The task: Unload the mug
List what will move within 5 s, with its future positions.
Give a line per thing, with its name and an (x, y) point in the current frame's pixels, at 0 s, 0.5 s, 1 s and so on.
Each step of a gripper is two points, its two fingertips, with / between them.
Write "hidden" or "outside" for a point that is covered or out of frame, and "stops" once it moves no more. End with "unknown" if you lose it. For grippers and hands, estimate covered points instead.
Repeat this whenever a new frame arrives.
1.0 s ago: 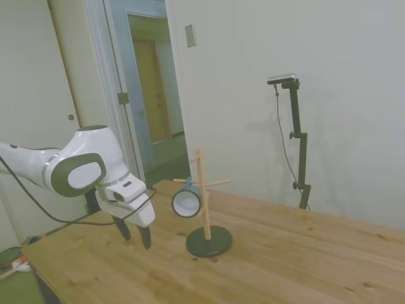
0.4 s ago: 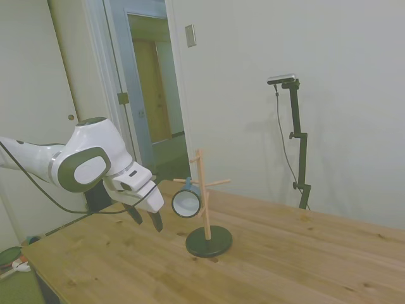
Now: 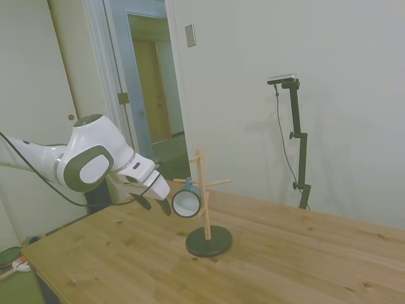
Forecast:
blue enamel mug: (187, 199) (187, 199) (187, 199) (187, 199) (186, 198) (186, 198) (186, 197) (185, 195) (182, 196) (179, 195) (175, 193)
gripper: (169, 214)/(150, 209) (172, 204)/(153, 199) (179, 203)/(161, 198) (188, 203)/(169, 200) (187, 202)/(167, 201) (183, 204)/(168, 204) (179, 204)/(172, 204) (176, 203)/(175, 203) (171, 204)/(171, 204) (169, 201)/(168, 201) (166, 199)/(165, 199)

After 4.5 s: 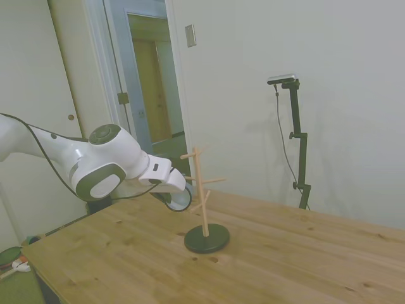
blue enamel mug: (179, 195) (175, 193) (172, 191) (168, 189) (160, 193) (155, 196) (148, 205) (151, 211) (154, 218) stops
gripper: (169, 201)/(168, 201) (166, 199)/(165, 199) (163, 194)/(163, 194) (159, 191)/(158, 191) (149, 190)/(149, 190) (145, 191)/(145, 191) (138, 202)/(138, 202) (141, 211)/(141, 211) (146, 216)/(145, 216) (146, 217)/(146, 217) (149, 214)/(141, 214)

